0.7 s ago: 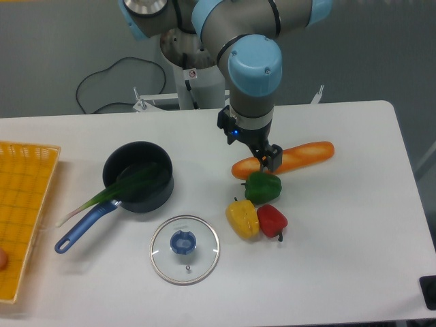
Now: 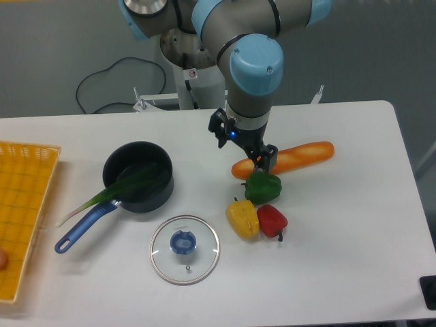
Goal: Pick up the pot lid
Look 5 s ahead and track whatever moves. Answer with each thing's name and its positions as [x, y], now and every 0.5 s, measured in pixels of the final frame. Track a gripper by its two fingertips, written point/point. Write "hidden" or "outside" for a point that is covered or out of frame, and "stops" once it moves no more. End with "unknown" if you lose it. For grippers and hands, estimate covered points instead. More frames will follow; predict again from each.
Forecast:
gripper: [255, 170]/[223, 146] [239, 176]/[208, 153] [219, 195]/[182, 180] [202, 213]/[163, 202] [201, 223]/[164, 212] [210, 235]/[173, 227] [207, 241]/[170, 235] [203, 248]/[166, 240] stops

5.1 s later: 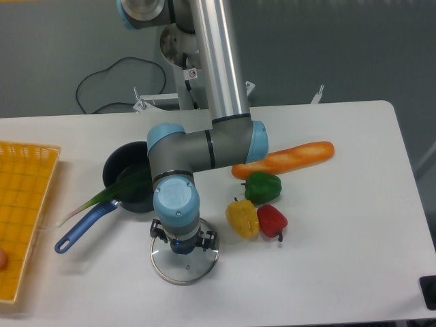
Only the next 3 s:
glass pot lid with blue knob: [185, 250] [185, 250] [185, 251] [184, 252] [184, 250] [184, 242] [185, 236]
gripper: [205, 247]/[169, 240] [204, 247]/[170, 240] [198, 247]/[174, 242] [193, 248]/[174, 243] [191, 248]/[172, 240] [191, 240]/[175, 228] [195, 232]/[179, 219]

